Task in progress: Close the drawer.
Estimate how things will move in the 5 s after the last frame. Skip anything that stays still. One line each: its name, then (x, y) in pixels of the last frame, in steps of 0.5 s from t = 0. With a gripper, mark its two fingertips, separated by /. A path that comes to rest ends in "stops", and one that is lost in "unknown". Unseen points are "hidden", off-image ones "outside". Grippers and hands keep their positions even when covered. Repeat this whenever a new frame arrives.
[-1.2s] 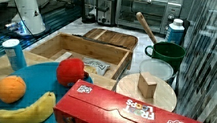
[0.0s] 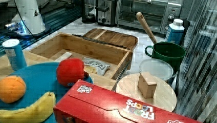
wooden drawer: (83, 60) (83, 60) (83, 60) (83, 60) (83, 60) (82, 60) (81, 61) (78, 64) (70, 72) (63, 79) (59, 83)
white snack bag: (93, 67) (93, 67) (93, 67) (93, 67) (93, 67) (93, 67) (92, 69) (89, 71) (86, 75) hidden hidden
pale rectangular block: (63, 58) (63, 58) (63, 58) (63, 58) (63, 58) (62, 59) (61, 60) (58, 62) (53, 65) hidden hidden
robot gripper: outside outside outside outside outside (96, 41)/(99, 42) (99, 43)/(101, 44) (100, 46)/(103, 47) (95, 53)/(97, 54) (89, 60)/(91, 61) (84, 65)/(86, 66)

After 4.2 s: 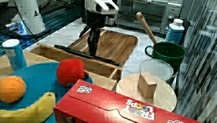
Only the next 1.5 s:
wooden drawer: (66, 76) (62, 81) (58, 85) (56, 87)
robot gripper: (92, 57)/(94, 57) (87, 62)/(89, 63) (82, 67)/(85, 68) (79, 65)/(82, 66)

